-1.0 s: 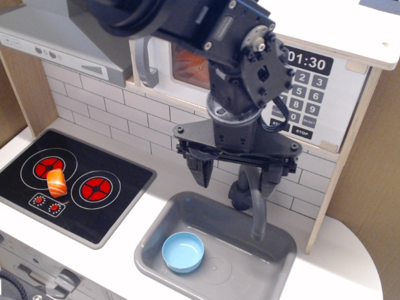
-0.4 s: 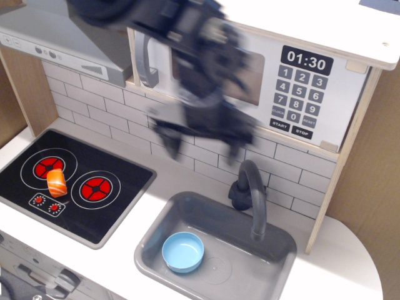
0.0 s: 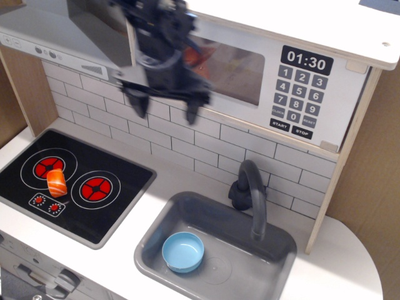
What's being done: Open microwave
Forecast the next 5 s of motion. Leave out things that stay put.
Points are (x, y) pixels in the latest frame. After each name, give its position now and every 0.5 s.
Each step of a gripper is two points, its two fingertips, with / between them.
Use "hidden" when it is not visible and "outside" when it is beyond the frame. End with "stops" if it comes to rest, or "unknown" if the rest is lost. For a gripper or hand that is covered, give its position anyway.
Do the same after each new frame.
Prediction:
white microwave door: (244, 79) (244, 79) (244, 79) (244, 79) (244, 79) (234, 91) (225, 117) (225, 117) (225, 117) (225, 120) (227, 136)
black robot gripper: (142, 118)/(191, 124) (118, 85)/(165, 93) (109, 61)/(155, 67) (123, 65)/(153, 71) (132, 67)/(148, 70) (112, 109)/(129, 116) (89, 199)/(114, 220) (22, 163)/(70, 181) (0, 91)/(12, 98) (34, 126)/(87, 125) (107, 167)/(160, 173)

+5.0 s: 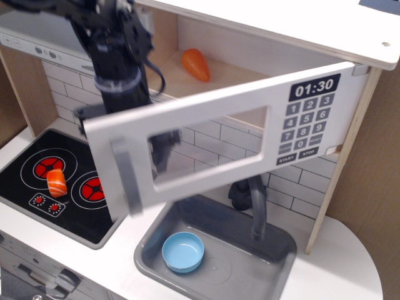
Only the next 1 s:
white microwave door: (227, 136) (267, 190) (303, 216)
black robot gripper: (107, 167)/(160, 173) (142, 230)/(206, 236) (191, 243)/(257, 254)

